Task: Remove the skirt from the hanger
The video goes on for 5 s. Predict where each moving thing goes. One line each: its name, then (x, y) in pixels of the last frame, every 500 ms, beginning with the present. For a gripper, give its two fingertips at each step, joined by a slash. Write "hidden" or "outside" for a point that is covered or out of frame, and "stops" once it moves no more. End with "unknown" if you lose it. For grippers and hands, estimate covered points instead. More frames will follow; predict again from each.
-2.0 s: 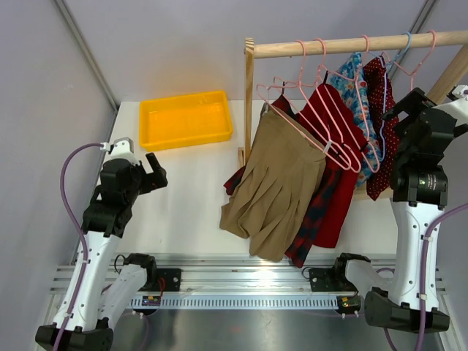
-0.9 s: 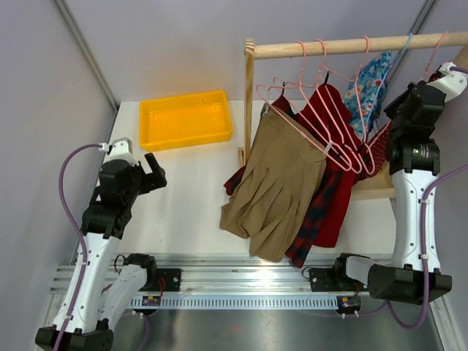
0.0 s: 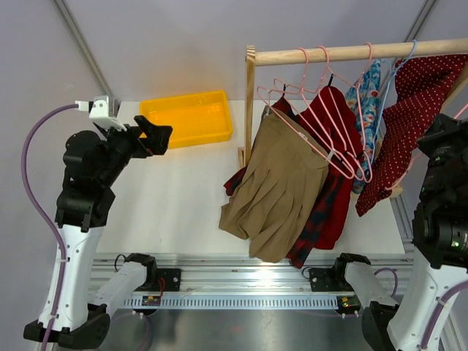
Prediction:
red polka-dot skirt: (407, 128) (431, 124) (358, 114) (320, 133) (315, 153) (311, 164) (279, 203) (166, 166) (191, 114) (203, 99) (201, 115)
pink wire hanger: (439, 132) (450, 124) (401, 88) (370, 92) (361, 108) (376, 112) (436, 134) (434, 148) (428, 136) (424, 130) (424, 131)
robot's left gripper: (144, 127)/(171, 127) (190, 124)/(206, 142) (262, 157)/(277, 189) (292, 141)/(317, 174) (302, 156)/(303, 157) (256, 185)/(256, 185) (183, 158)/(183, 158) (163, 101)/(163, 101) (147, 26)/(148, 26) (151, 55)/(151, 55) (148, 116)/(167, 111)
robot's right gripper: (443, 117)/(443, 117) (435, 100)/(435, 100) (371, 57)/(371, 57) (360, 132)/(360, 132) (353, 134)/(353, 134) (364, 129)/(364, 129) (440, 122)/(440, 122) (426, 144)/(426, 144) (412, 130)/(412, 130) (409, 136)/(409, 136) (409, 135)/(409, 135)

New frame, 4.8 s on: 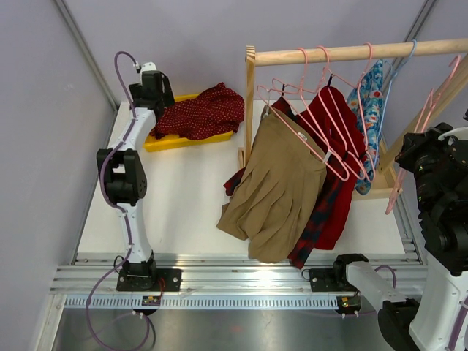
red polka-dot skirt: (200, 115) (202, 114) (182, 139) (176, 142) stops
blue floral skirt: (366, 124) (366, 124) (366, 124) (366, 124) (366, 123) (366, 124) (366, 124) (366, 124) (373, 132) (380, 130) (385, 156)
pink wire hanger: (424, 130) (423, 132) (418, 139) (415, 114) (416, 113) (419, 116) (424, 111) (431, 103) (430, 106) (433, 102) (435, 96)
blue wire hanger: (383, 106) (383, 106) (383, 106) (383, 106) (383, 105) (383, 106) (383, 107) (383, 107) (388, 110) (404, 110) (415, 136)
yellow plastic bin: (185, 120) (186, 121) (167, 149) (162, 151) stops
robot's left gripper: (144, 105)/(165, 100) (146, 146)/(162, 139) (121, 184)/(135, 171) (112, 146)/(138, 133) (125, 156)/(151, 147) (125, 158)/(152, 148) (126, 158)/(153, 149) (126, 159)/(152, 150) (125, 159)/(152, 150) (140, 135)/(169, 131) (220, 100)/(245, 120)
robot's right gripper: (409, 135)/(409, 135) (408, 135)/(408, 135) (408, 134)/(408, 134) (403, 119)/(403, 119) (416, 93)/(416, 93) (413, 106)/(413, 106) (415, 100)/(444, 123) (387, 81)/(413, 95) (377, 102)/(377, 102) (391, 98)/(391, 98) (395, 132)/(395, 132)

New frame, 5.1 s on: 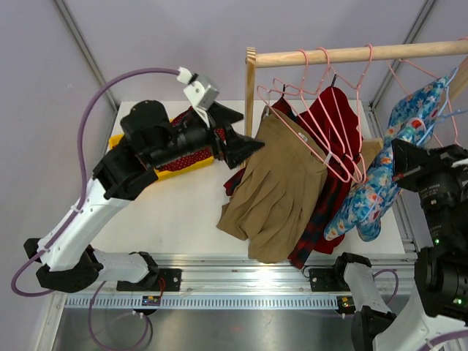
blue floral skirt: (386, 167) (364, 185) (350, 193) (338, 215) (266, 236) (215, 191) (191, 137) (165, 122) (155, 133) stops
pink wire hanger: (435, 95) (435, 98) (432, 99) (432, 99) (433, 100) (433, 101) (433, 101) (433, 101) (433, 95) (439, 95) (425, 102)
blue wire hanger: (417, 146) (402, 175) (396, 185) (392, 186) (417, 194) (425, 183) (420, 170) (408, 120) (398, 95) (391, 99) (400, 102)
robot's left gripper: (244, 117)/(264, 142) (293, 199)/(293, 236) (333, 235)/(326, 281) (334, 259)/(334, 260) (228, 221)/(228, 222) (195, 153)/(196, 154) (177, 86)/(178, 86) (139, 90)/(157, 87) (142, 96)/(168, 92) stops
robot's right gripper: (397, 140)/(397, 140) (369, 202)/(369, 202) (350, 225)/(350, 225) (355, 237)/(355, 237) (420, 225)/(420, 225) (421, 182)/(421, 182) (402, 180)/(402, 180) (392, 124)/(392, 124) (384, 91)/(384, 91) (374, 100)/(374, 100) (387, 102)/(418, 118)

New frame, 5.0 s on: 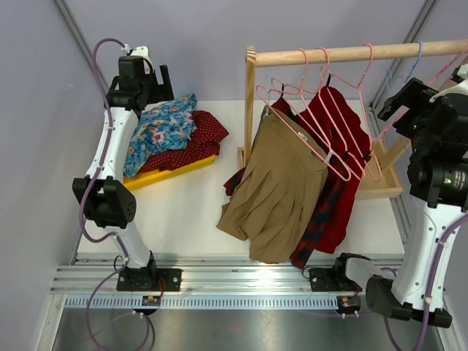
plain red skirt: (332, 167) (333, 167) (335, 167) (345, 166) (357, 182) (355, 199) (359, 214) (358, 228) (349, 242) (340, 245) (331, 247)
pink wire hanger: (424, 102) (433, 105) (438, 103) (432, 105) (436, 102) (437, 102) (435, 100) (434, 98) stops
pink wire hanger: (353, 111) (355, 111) (359, 111) (373, 106) (385, 138) (391, 176) (393, 200) (394, 204) (390, 202) (383, 195) (375, 185)
robot's left gripper: (144, 96)/(170, 92) (142, 93)/(168, 89) (142, 94)/(168, 90) (142, 85)/(170, 82) (223, 78)/(254, 96) (316, 206)/(330, 247) (358, 224)/(373, 267) (377, 260)/(377, 260) (365, 287)/(365, 287) (351, 282)/(351, 283) (344, 274)/(344, 275)
robot's right gripper: (389, 102)/(421, 118) (363, 92)/(388, 101) (354, 105)/(354, 105) (373, 90)/(373, 90) (378, 125)/(378, 125) (386, 165)/(386, 165) (386, 201)/(386, 201) (382, 195)/(382, 195) (386, 187)/(386, 187) (379, 180)/(379, 180) (376, 173)/(376, 173)

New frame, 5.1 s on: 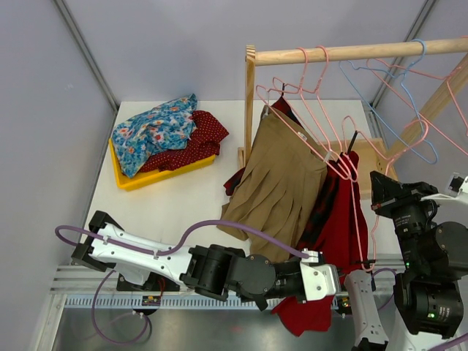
plain red skirt: (329, 247) (332, 244) (333, 241) (299, 223) (176, 209) (174, 158) (174, 115) (163, 138) (159, 141) stops
red and dark plaid skirt: (294, 183) (294, 183) (294, 183) (285, 181) (282, 190) (286, 189) (291, 187) stops
pink wire hanger: (373, 183) (383, 190) (395, 212) (359, 269) (316, 281) (355, 251) (392, 220) (385, 158) (379, 116) (371, 109) (363, 106)
pink wire hanger: (320, 116) (320, 116) (320, 116) (310, 117) (307, 118) (312, 118) (316, 118) stops
robot's left gripper: (344, 274)/(344, 274) (336, 278)/(336, 279) (345, 244)/(345, 244) (280, 178)/(280, 178) (150, 132)/(151, 132) (136, 87)/(137, 87) (104, 44)/(104, 43) (124, 114)/(150, 106) (124, 142)/(151, 133) (129, 145)/(155, 137) (129, 145)/(155, 137)
robot's right gripper: (376, 172)/(376, 172) (391, 158)/(391, 158) (396, 192)/(396, 192) (342, 240)/(342, 240) (318, 289)/(318, 289) (377, 240)/(377, 240) (386, 201)/(386, 201) (377, 151)/(377, 151) (367, 85)/(367, 85) (367, 105)/(373, 110) (367, 76)/(388, 88)

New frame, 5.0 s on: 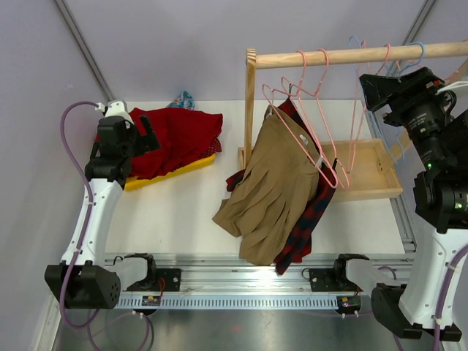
red and dark plaid skirt: (291, 187) (291, 187) (291, 187) (291, 187) (291, 187) (291, 187) (293, 188) (303, 191) (314, 197) (322, 206) (325, 216)
pink wire hanger: (362, 106) (371, 115) (365, 109) (366, 112) (361, 113) (364, 111) (365, 112) (364, 114) (365, 115) (359, 111) (366, 113)
pink wire hanger: (316, 119) (316, 119) (315, 119) (313, 121) (315, 120) (315, 120) (318, 118) (336, 113) (351, 135) (361, 162) (367, 194)
robot's left gripper: (129, 145)/(155, 137) (128, 145)/(155, 137) (128, 145)/(155, 137) (128, 145)/(155, 137) (128, 145)/(155, 137) (129, 145)/(155, 137) (128, 144)/(155, 136) (146, 129)/(174, 127) (203, 111)/(233, 127) (258, 150)/(283, 179) (330, 226)/(348, 267)
robot's right gripper: (363, 76)/(383, 86) (327, 93)/(340, 102) (321, 105)/(330, 111) (318, 102)/(328, 108) (321, 101)/(330, 105) (313, 105)/(316, 107) (316, 103)/(316, 103) (336, 100)/(336, 100) (355, 119)/(355, 119) (363, 146)/(363, 146) (370, 173)/(370, 173)

